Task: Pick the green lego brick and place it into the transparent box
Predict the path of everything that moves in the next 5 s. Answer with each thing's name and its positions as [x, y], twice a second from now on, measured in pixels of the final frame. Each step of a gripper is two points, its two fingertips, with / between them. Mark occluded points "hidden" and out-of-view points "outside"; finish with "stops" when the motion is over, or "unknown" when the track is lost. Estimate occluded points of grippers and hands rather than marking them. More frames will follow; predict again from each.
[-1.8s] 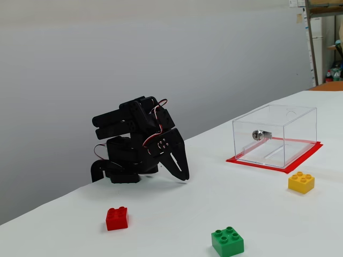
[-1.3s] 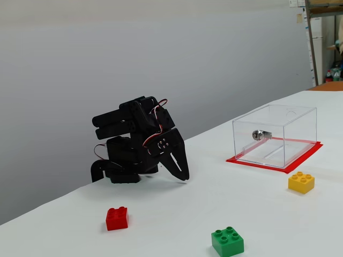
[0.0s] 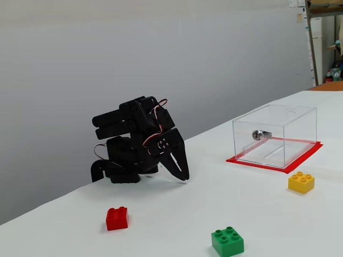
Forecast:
gripper: [187, 178]/[187, 178] [187, 178]/[187, 178] [188, 175]/[188, 175] [191, 151]/[191, 151] [200, 133]/[200, 133] [202, 149]/[202, 149] [221, 170]/[221, 170] [229, 193]/[228, 193] [235, 202]/[199, 218] [243, 216]/[207, 234] [239, 235]/[201, 252]

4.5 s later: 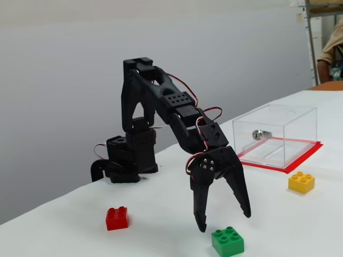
green lego brick: [228, 241] [228, 241] [230, 233] [232, 225] [234, 217] [217, 170] [212, 125] [236, 101] [259, 92] [264, 83] [269, 89]
gripper: [243, 216]/[207, 234] [239, 235]/[201, 252] [240, 237]/[202, 254] [241, 239]/[226, 246] [241, 219]/[226, 226] [223, 176]/[208, 182] [220, 132]/[205, 138] [247, 106]/[237, 111] [266, 93]/[263, 97] [264, 82]/[266, 86] [262, 87]/[266, 90]

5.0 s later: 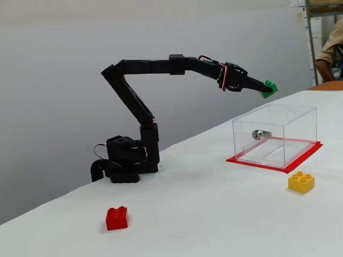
green lego brick: [269, 89] [272, 94] [279, 116] [289, 145] stops
gripper: [262, 87]/[266, 90] [264, 95]/[270, 98] [264, 95]/[271, 99] [263, 95]/[274, 100] [265, 94]/[265, 94] [268, 89]/[268, 89] [261, 93]/[261, 93] [241, 116]/[241, 116] [230, 115]/[230, 115] [222, 120]/[222, 120] [218, 135]/[218, 135]

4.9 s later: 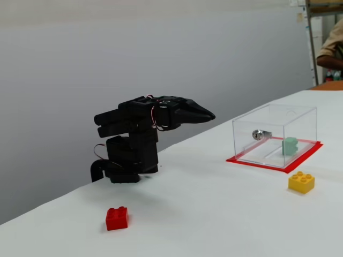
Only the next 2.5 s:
gripper: [217, 133]/[217, 133] [204, 172]/[204, 172] [188, 178]/[188, 178] stops

